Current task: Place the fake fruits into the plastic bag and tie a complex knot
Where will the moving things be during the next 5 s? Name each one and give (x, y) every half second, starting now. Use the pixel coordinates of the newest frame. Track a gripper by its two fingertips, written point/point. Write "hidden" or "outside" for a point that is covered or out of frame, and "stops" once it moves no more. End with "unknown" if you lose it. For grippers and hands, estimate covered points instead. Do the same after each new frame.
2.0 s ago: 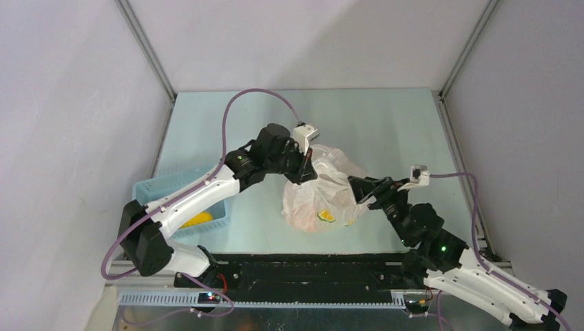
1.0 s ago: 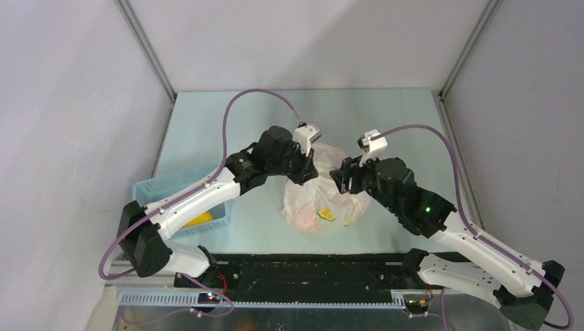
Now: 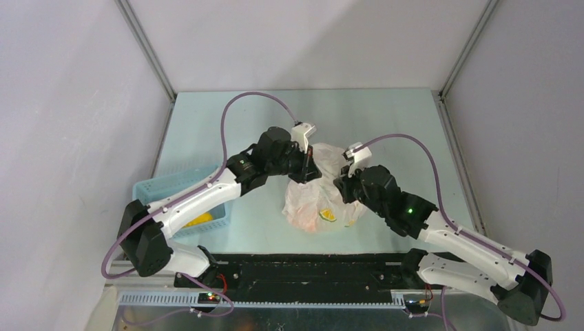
robot's left gripper: (321, 174)/(321, 174) (320, 172)/(320, 172) (318, 170)/(318, 170) (319, 173)/(319, 173) (319, 172)/(319, 172) (321, 176)/(321, 176) (320, 178)/(320, 178) (323, 183)/(323, 183) (319, 182)/(327, 191) (287, 177)/(305, 194) (300, 169)/(310, 187)
robot's right gripper: (335, 181)/(335, 181) (334, 180)/(351, 175) (327, 170)/(340, 179) (322, 162)/(332, 174) (328, 156)/(336, 169) (319, 160)/(329, 173) (315, 160)/(323, 170) (315, 161)/(320, 167) (317, 159)/(317, 159) (318, 165)/(318, 165) (320, 176)/(320, 176)

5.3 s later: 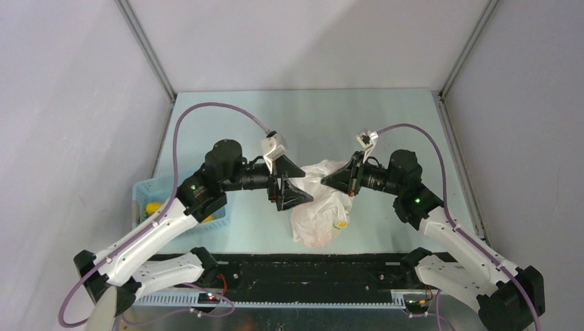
robot's left gripper: (306, 175)/(313, 197) (314, 182)/(320, 202) (314, 173)/(322, 195) (315, 182)/(322, 202) (322, 193)/(328, 211) (329, 179)/(335, 190) (333, 190)/(336, 198) (323, 189)/(325, 197) (317, 182)/(322, 191) (314, 186)/(322, 192) (317, 185)/(327, 190)
robot's right gripper: (322, 180)/(322, 180) (324, 183)/(324, 183) (324, 182)/(324, 182) (325, 182)/(325, 182) (326, 182)/(326, 182) (325, 195)/(325, 195) stops

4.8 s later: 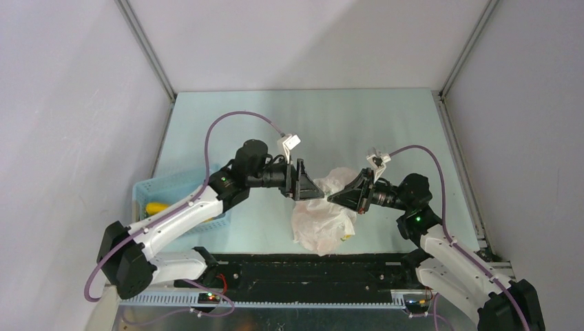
robot's left gripper: (313, 188)/(323, 194) (320, 183)/(329, 187) (310, 178)/(319, 184) (314, 184)/(324, 189) (319, 183)/(329, 186) (320, 186)/(329, 189) (321, 189)/(327, 191) (326, 189)/(328, 190) (322, 190)/(322, 190) (316, 183)/(316, 183) (318, 182)/(318, 182)

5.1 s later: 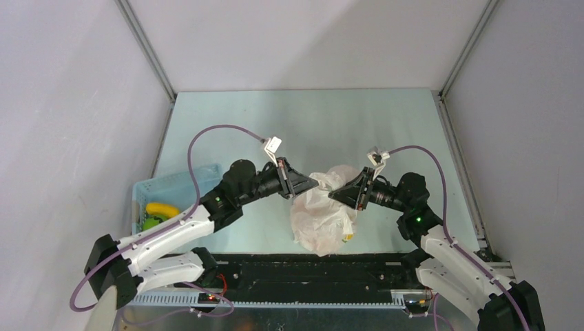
robot's left gripper: (318, 182)/(318, 182) (320, 187)/(320, 187) (322, 190)/(322, 190) (323, 198)/(323, 198) (303, 175)/(311, 177) (312, 178)/(319, 179) (313, 179)/(322, 180) (316, 183)/(324, 183) (320, 188)/(324, 188) (319, 188)/(319, 188) (315, 192)/(315, 192)
robot's right gripper: (329, 193)/(330, 191) (328, 191)/(331, 187) (323, 188)/(327, 184) (320, 181)/(320, 181) (323, 186)/(323, 186) (321, 191)/(321, 191) (321, 193)/(321, 193) (321, 193)/(321, 193) (321, 194)/(321, 194) (321, 192)/(321, 192) (320, 190)/(320, 188)

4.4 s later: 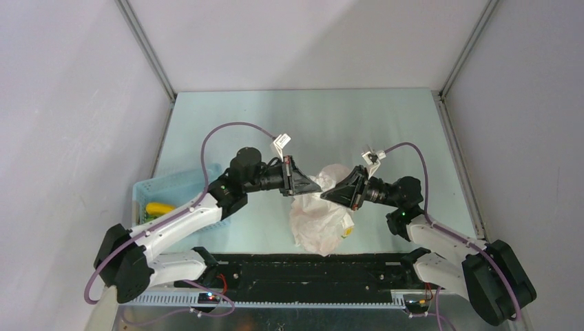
robot's left gripper: (320, 188)/(320, 188) (316, 190)/(316, 190) (314, 190)/(314, 190) (304, 187)/(314, 197) (309, 190)/(315, 203) (317, 206)/(317, 206) (318, 208)/(321, 211) (308, 194)/(318, 198) (311, 196)/(320, 197) (317, 193)/(323, 193) (318, 191)/(320, 191)

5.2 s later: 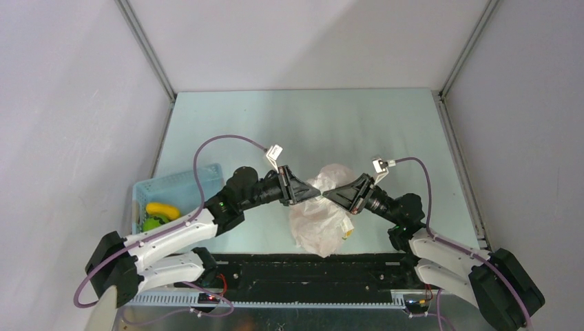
robot's left gripper: (317, 191)/(319, 191) (317, 191)/(319, 191) (317, 193)/(319, 193) (317, 194)/(320, 194) (319, 197)/(321, 196) (319, 197)/(319, 197) (315, 196)/(315, 196) (314, 194)/(314, 194) (296, 192)/(296, 192) (296, 190)/(296, 190) (302, 177)/(302, 177)
robot's right gripper: (324, 191)/(324, 191) (324, 191)/(324, 191) (324, 191)/(324, 191) (324, 191)/(324, 191) (325, 191)/(325, 191) (325, 193)/(325, 192) (335, 203)/(339, 195) (334, 225)/(336, 222) (337, 217)/(337, 217) (340, 210)/(340, 210) (344, 209)/(344, 209)

